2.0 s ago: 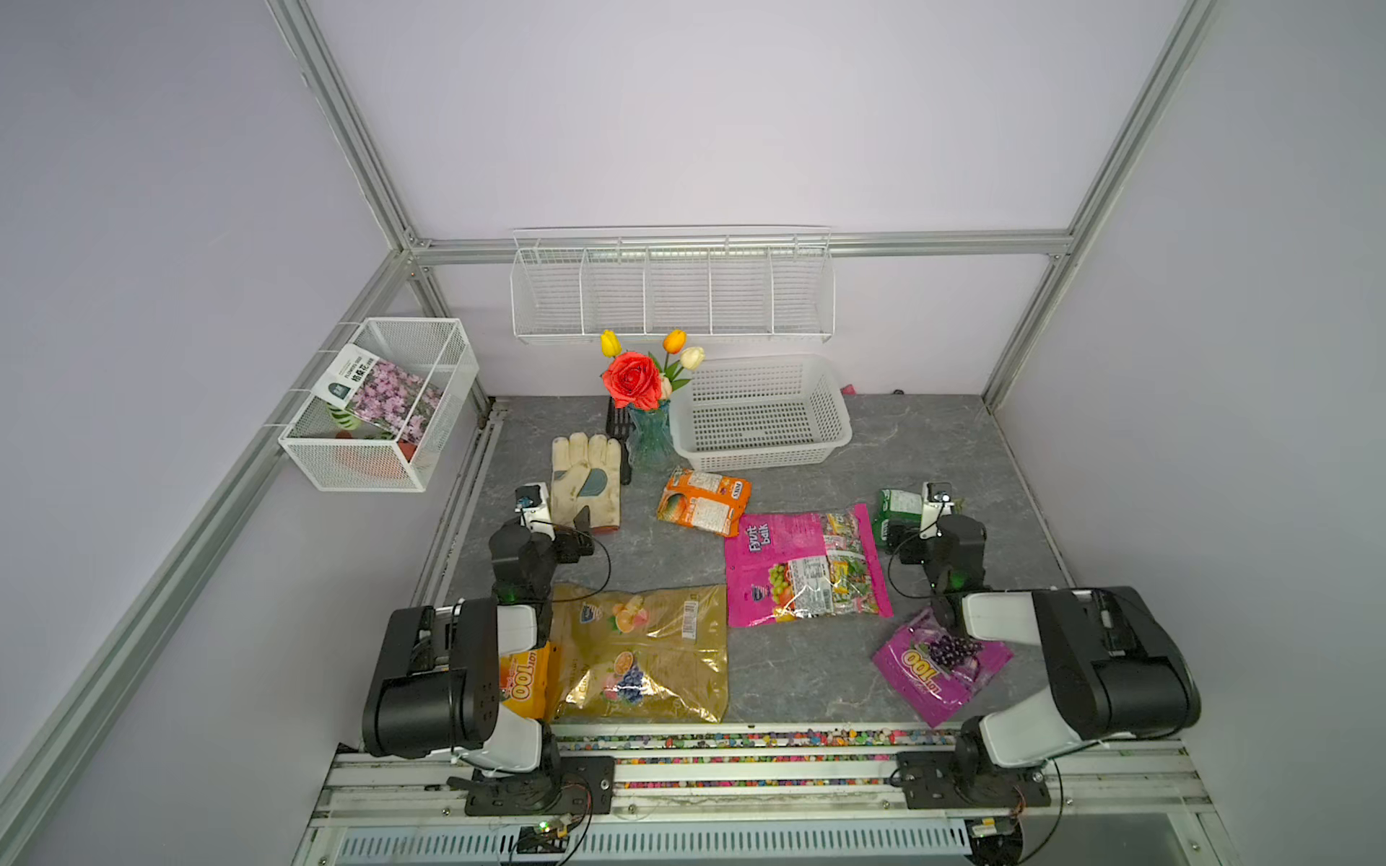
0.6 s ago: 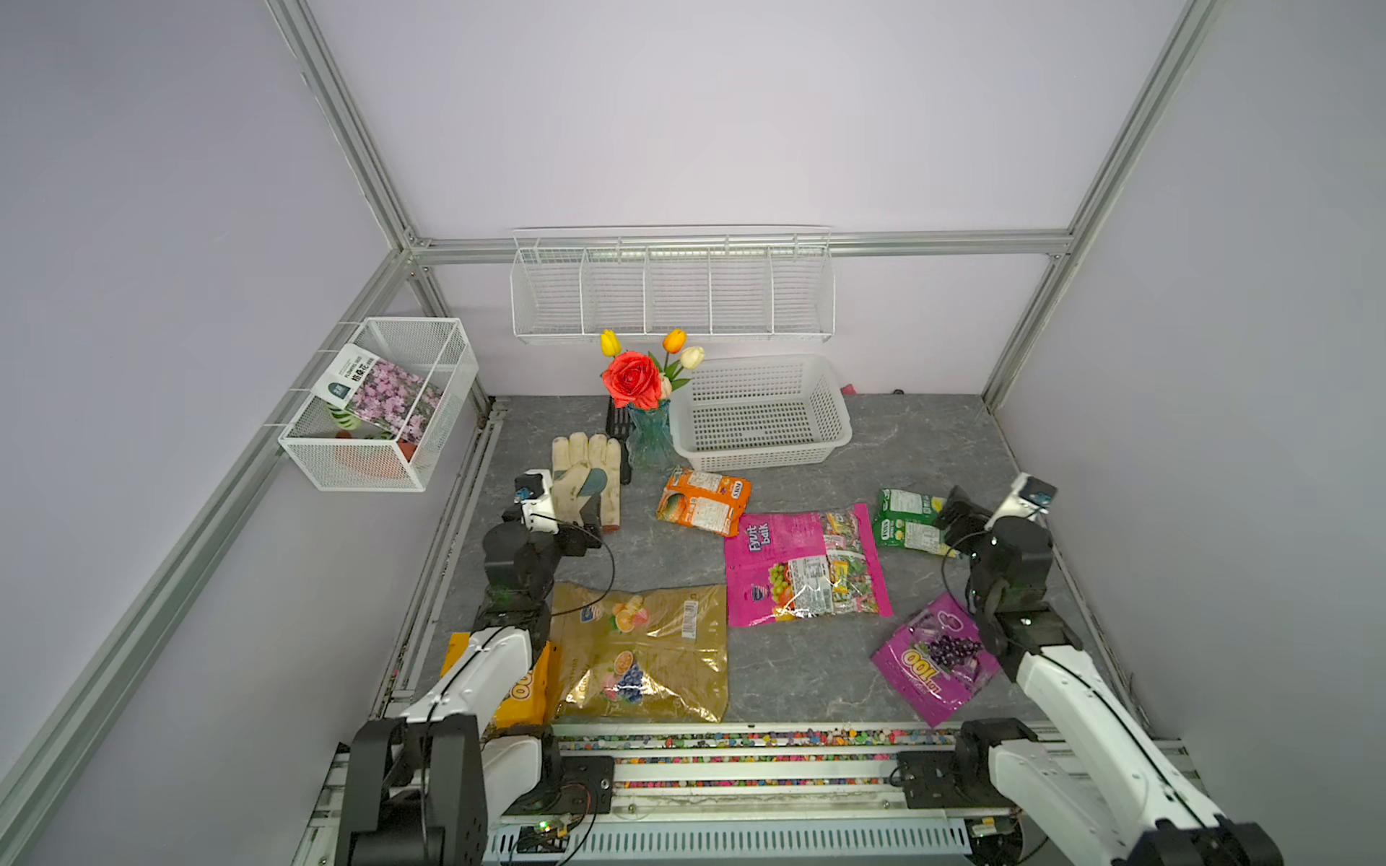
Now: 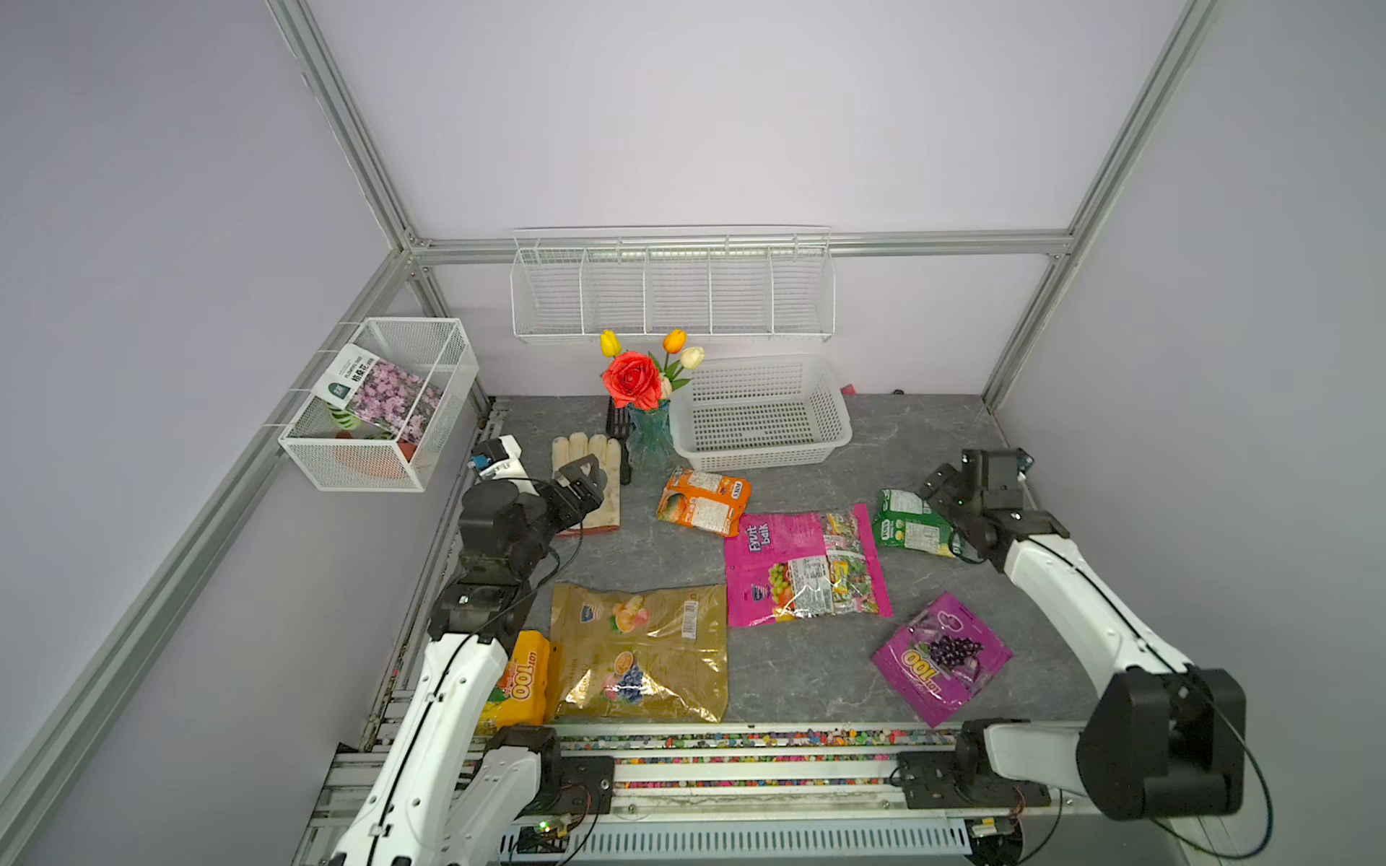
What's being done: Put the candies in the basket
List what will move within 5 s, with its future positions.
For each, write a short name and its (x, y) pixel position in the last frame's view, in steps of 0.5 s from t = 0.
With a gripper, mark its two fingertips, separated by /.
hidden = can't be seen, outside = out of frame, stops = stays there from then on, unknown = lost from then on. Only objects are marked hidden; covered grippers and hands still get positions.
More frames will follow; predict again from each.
white plastic basket: (760, 411) (760, 411) (768, 418) (776, 424) (782, 433) (769, 448) stops
orange snack bag: (704, 502) (704, 502) (704, 503) (704, 504) (702, 509) (680, 535) stops
robot's left gripper: (547, 485)/(592, 460) (588, 522)/(630, 494) (601, 549)/(648, 524) (596, 552)/(643, 527) (598, 556)/(644, 530) (603, 559)/(649, 533) (621, 569)/(660, 546) (603, 547)/(647, 523) (593, 551)/(636, 526) (602, 550)/(643, 526) (624, 546)/(666, 526)
robot's right gripper: (933, 483)/(975, 521) (868, 439)/(907, 468) (833, 434)/(865, 459) (856, 461)/(871, 471) (862, 479)/(871, 484) (852, 485)/(861, 489) (858, 472)/(888, 479) (761, 527)/(792, 495) (718, 620)/(718, 567) (782, 612)/(818, 580) (893, 637)/(946, 648)

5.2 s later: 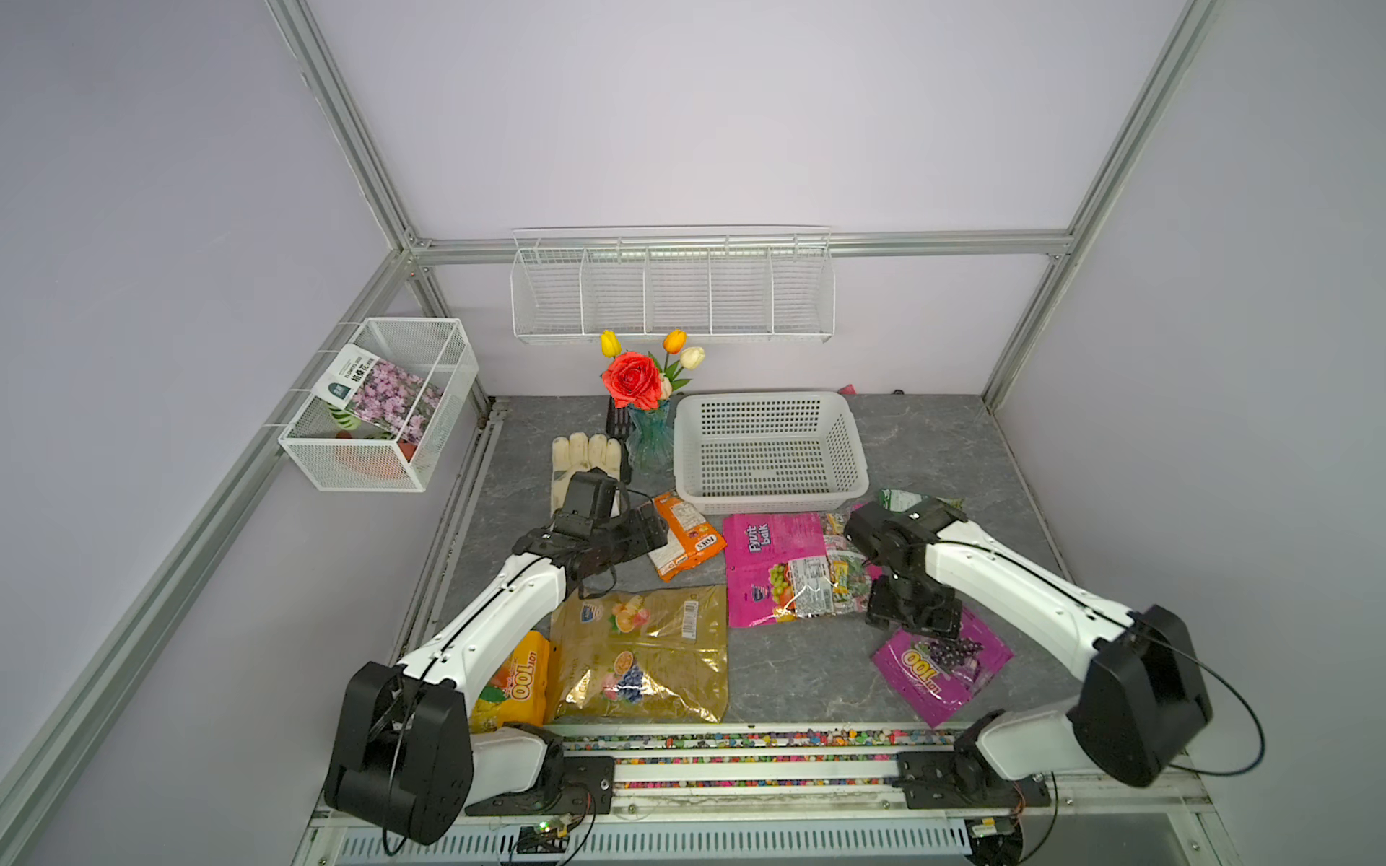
purple candy bag: (942, 658) (942, 658) (945, 662) (942, 655) (937, 610) (912, 529) (854, 471) (817, 469) (768, 466) (753, 464) (746, 462)
robot's right gripper: (890, 628)/(942, 640) (889, 627)/(927, 635) (895, 645)/(915, 649) (907, 650)/(908, 650) (939, 581)/(941, 581) (918, 507)/(920, 507) (861, 450)/(863, 449) (818, 455)/(819, 454) (796, 449)/(796, 447) (758, 410)/(758, 408) (749, 441)/(754, 424)

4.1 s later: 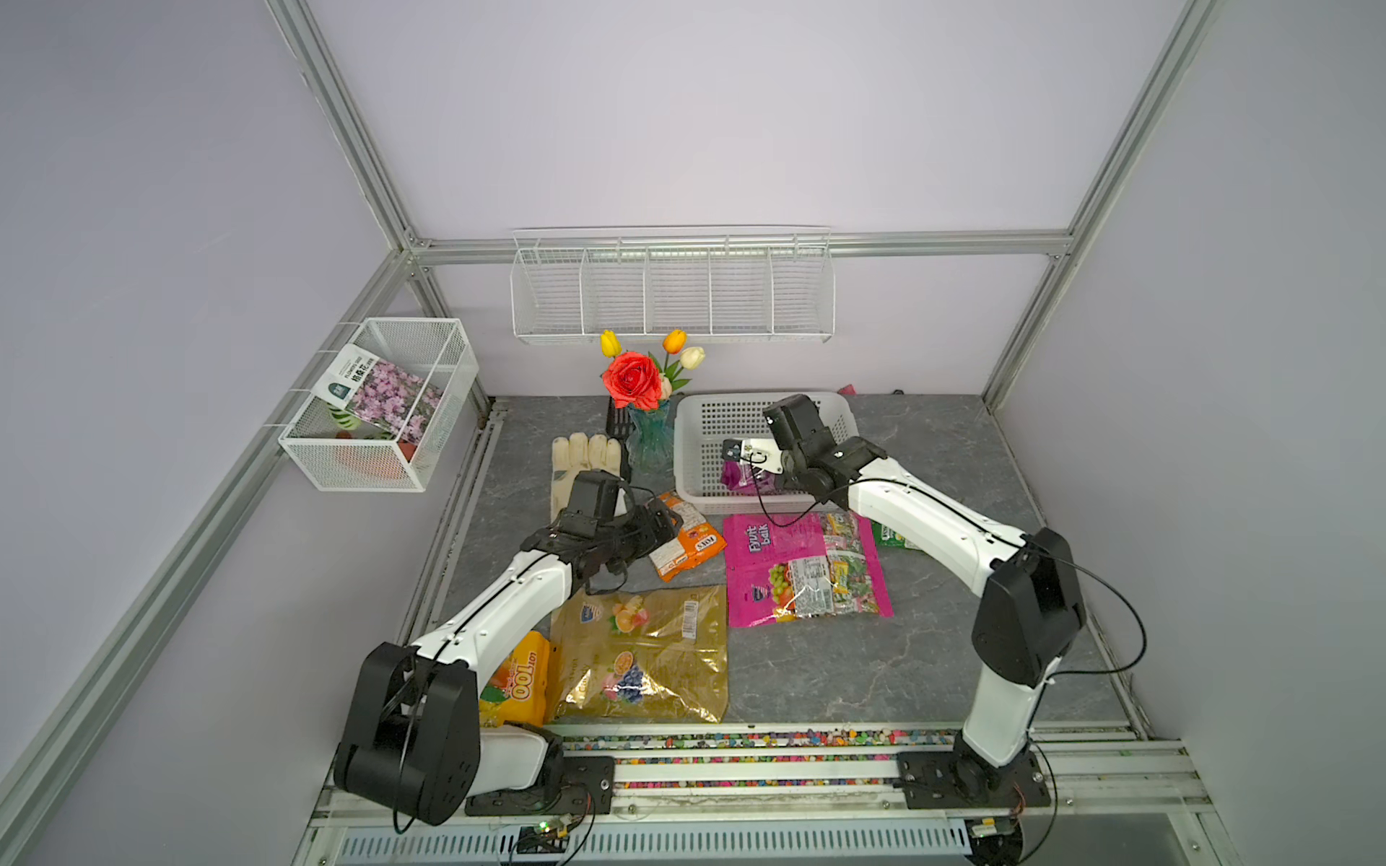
purple candy bag: (758, 465) (751, 463) (745, 461) (738, 459) (740, 459) (741, 459) (739, 461) (732, 459) (723, 457) stops
robot's left gripper: (644, 546)/(680, 521) (645, 547)/(681, 521) (646, 547)/(682, 522) (650, 534)/(685, 508) (653, 526)/(686, 498) (658, 503)/(686, 478) (667, 500)/(692, 481) (675, 502)/(697, 488) (675, 499)/(692, 489) (675, 498)/(692, 488) (681, 506)/(705, 497)
robot's right gripper: (788, 446)/(789, 445) (749, 408)/(749, 407) (753, 442)/(760, 423) (772, 414)/(795, 400) (785, 483)/(815, 471) (784, 484)/(803, 458) (771, 489)/(782, 458) (765, 494)/(778, 467) (741, 488)/(758, 461) (738, 476)/(762, 455) (740, 472)/(768, 454)

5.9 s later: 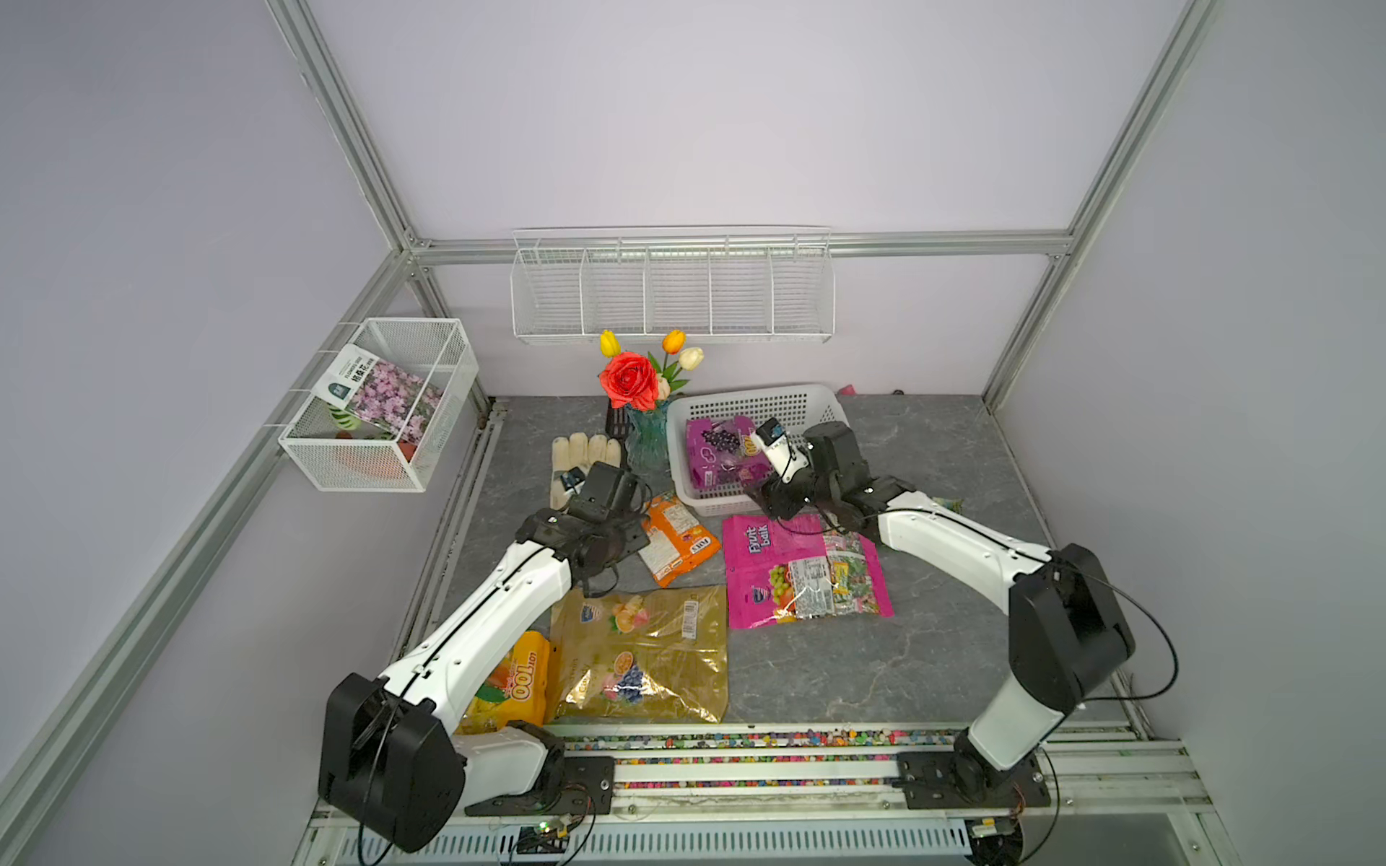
yellow candy bag: (494, 682) (494, 682) (494, 682) (494, 682) (494, 681) (494, 680) (497, 680) (505, 671) (535, 620) (608, 585) (707, 557)
robot's left gripper: (605, 548)/(634, 531) (528, 615)/(545, 584) (468, 646)/(476, 609) (457, 664)/(457, 628) (447, 669)/(448, 632) (444, 687)/(444, 653) (461, 679)/(463, 645) (439, 644)/(443, 604) (442, 630)/(450, 588) (499, 593)/(519, 554) (576, 576)/(604, 546)
robot's right gripper: (744, 490)/(771, 467) (664, 620)/(667, 576) (561, 660)/(560, 614) (540, 682)/(534, 640) (550, 659)/(549, 621) (540, 666)/(534, 631) (539, 655)/(538, 651) (537, 651)/(537, 649) (551, 588)/(551, 587) (609, 559)/(610, 558) (729, 540)/(730, 539)

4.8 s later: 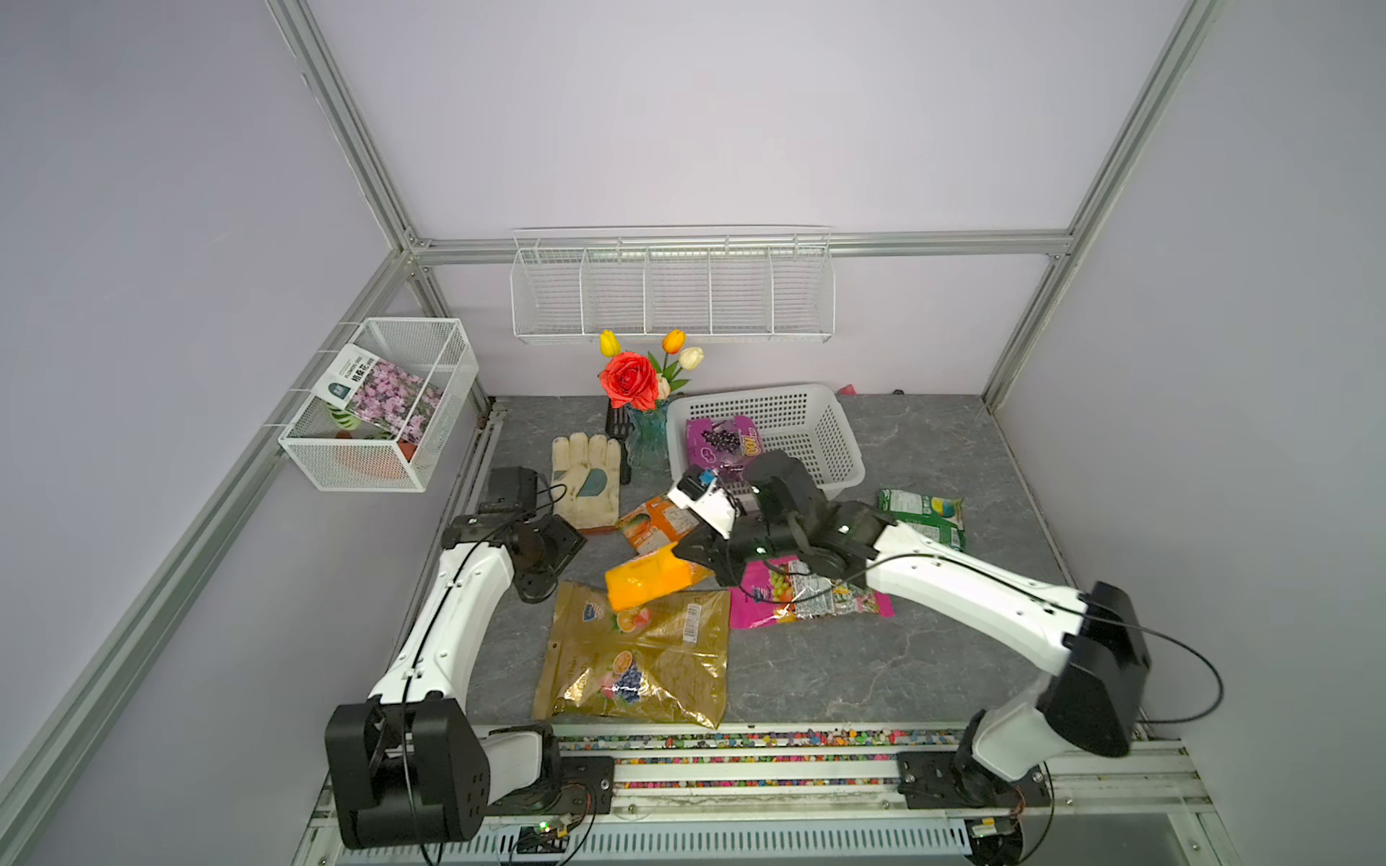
yellow candy bag: (658, 574) (803, 524) (834, 524) (794, 543) (792, 549) (804, 550) stops
robot's left gripper: (553, 578)/(578, 546) (617, 574)/(647, 547) (650, 570)/(681, 548) (679, 564)/(711, 545) (710, 557)/(744, 547) (730, 551)/(766, 551) (738, 545)/(774, 545) (754, 552)/(788, 548) (764, 554)/(796, 547) stops
robot's right gripper: (673, 552)/(674, 550) (821, 509)/(822, 508) (841, 512)/(842, 512) (752, 558)/(764, 550) (792, 582)/(814, 570) (838, 618)/(891, 595) (830, 601)/(872, 569) (831, 589)/(868, 560) (845, 567)/(875, 550) (849, 555)/(869, 544) (846, 546)/(848, 545)

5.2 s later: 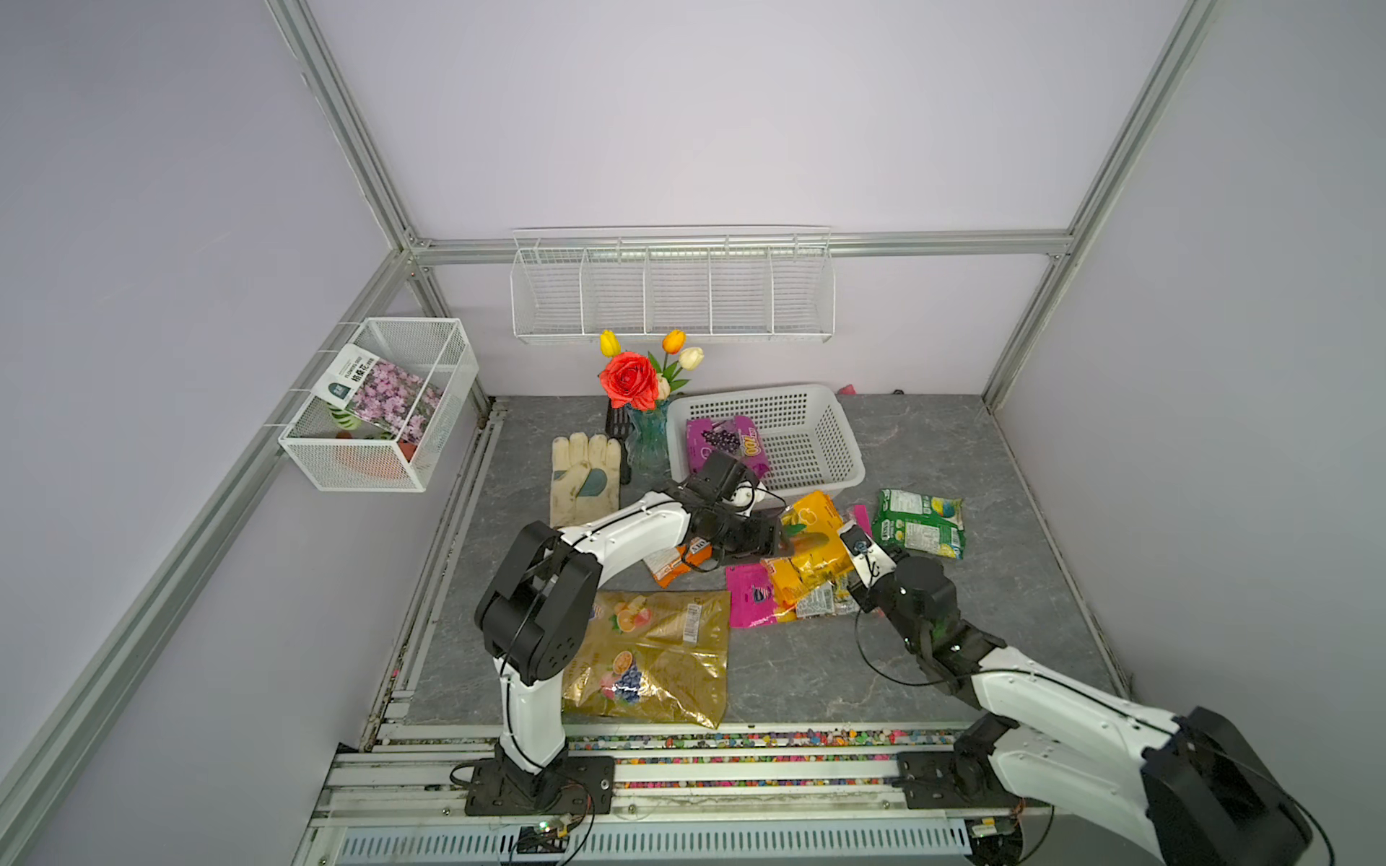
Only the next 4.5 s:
yellow candy bag: (810, 546) (837, 543) (825, 488) (812, 449) stops
robot's left gripper: (761, 559)/(793, 553) (747, 513)/(784, 512) (723, 501)/(762, 500) (716, 512)/(756, 510) (711, 515)/(751, 514) (711, 516)/(751, 514) (716, 518)/(754, 516) (725, 516)/(762, 513) (720, 528)/(757, 524) (710, 528)/(749, 526)
robot's right gripper: (852, 543)/(853, 542) (873, 503)/(875, 502) (851, 438)/(853, 438) (844, 411)/(845, 410) (832, 416)/(834, 416) (833, 432)/(846, 432) (815, 441)/(842, 430) (836, 480)/(861, 445) (833, 466)/(848, 431) (821, 470)/(832, 441)

